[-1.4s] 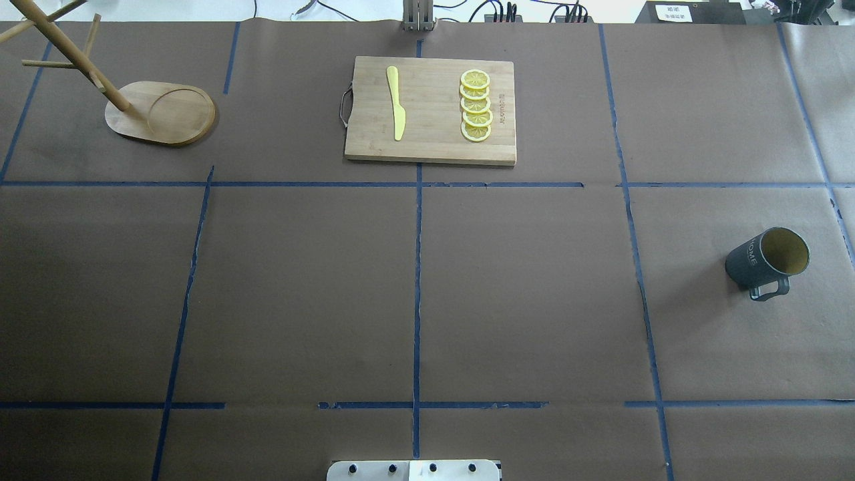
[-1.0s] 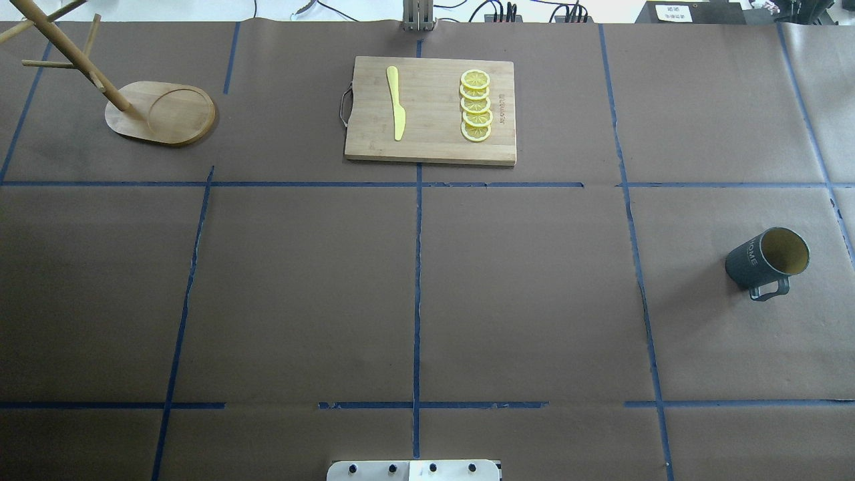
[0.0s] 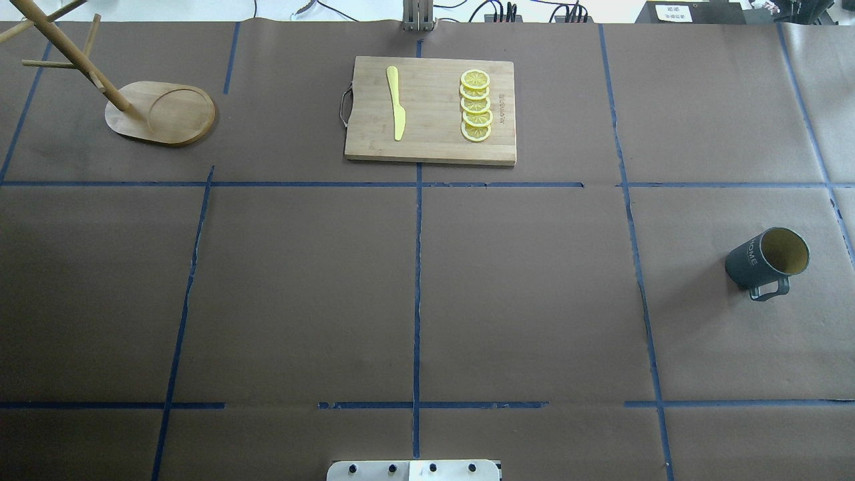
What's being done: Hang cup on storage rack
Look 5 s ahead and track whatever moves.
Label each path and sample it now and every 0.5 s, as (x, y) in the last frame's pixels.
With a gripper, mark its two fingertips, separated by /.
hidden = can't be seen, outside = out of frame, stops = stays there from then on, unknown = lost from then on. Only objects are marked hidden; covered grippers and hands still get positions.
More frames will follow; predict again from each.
dark teal mug: (767, 262) (767, 262) (767, 262) (765, 261) (761, 259) (728, 255) (616, 243) (504, 231) (433, 227) (425, 238) (422, 242)
robot's right gripper: outside outside (817, 248)/outside (792, 253)/(835, 248) (790, 249)/(821, 245) (779, 242)/(782, 241) (664, 221)/(666, 221) (531, 220)/(534, 219) (455, 222)/(457, 222) (445, 235)/(447, 235) (437, 234)/(455, 238)

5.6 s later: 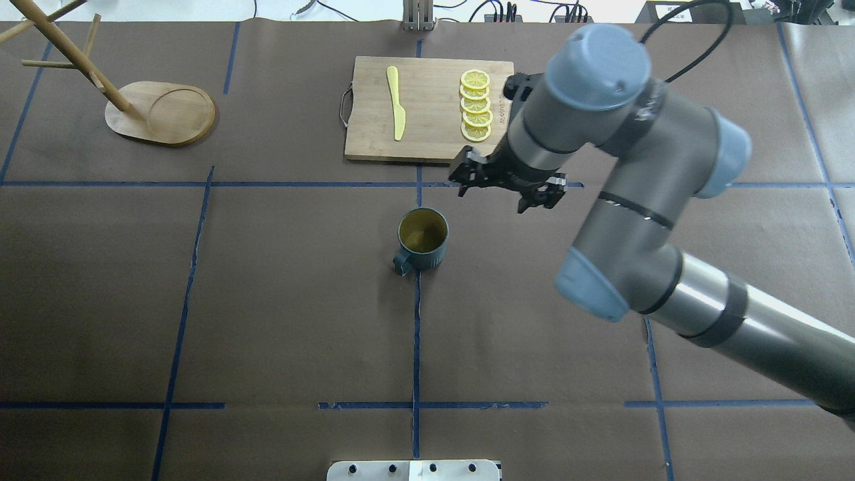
robot's left gripper: outside (35, 190)/(64, 219) (205, 200)/(239, 226) (311, 217)/(349, 245) (357, 258)/(395, 295) (371, 266)/(408, 300) (375, 251)/(410, 281) (376, 240)/(407, 268) (388, 247)/(415, 273) (393, 255)/(415, 276) (400, 265)/(410, 274)
robot's right gripper: (461, 193)/(516, 208) (611, 159)/(666, 172) (772, 157)/(826, 161) (818, 165)/outside stops

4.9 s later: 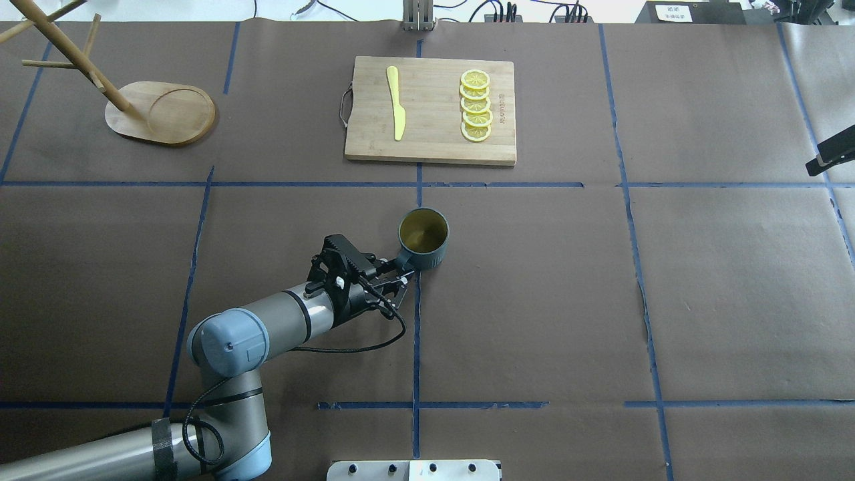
dark teal mug: (422, 240) (419, 217) (387, 144) (330, 83) (275, 54) (228, 36) (175, 16) (132, 4) (115, 9) (101, 19) (98, 22)
robot's left gripper: (399, 263)/(411, 275) (404, 251)/(411, 258) (376, 178)/(384, 184) (329, 121)/(337, 122) (277, 86)/(283, 82) (233, 56)/(233, 47) (174, 18)/(169, 5) outside outside (92, 8)/outside (91, 14)/(81, 2)

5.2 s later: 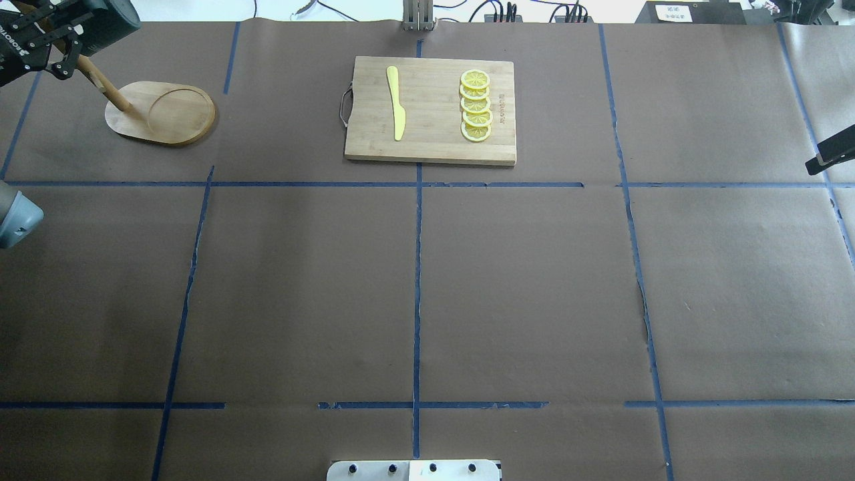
robot's left gripper: (91, 15)/(81, 3) (87, 21)/(76, 8) (90, 36)/(65, 6) (87, 71)/(46, 14) (34, 117)/(16, 72) outside outside outside outside outside outside
robot's right gripper: (820, 168)/outside (820, 168)/outside (820, 167)/outside (819, 166)/outside (819, 165)/outside (823, 164)/outside outside outside outside stops

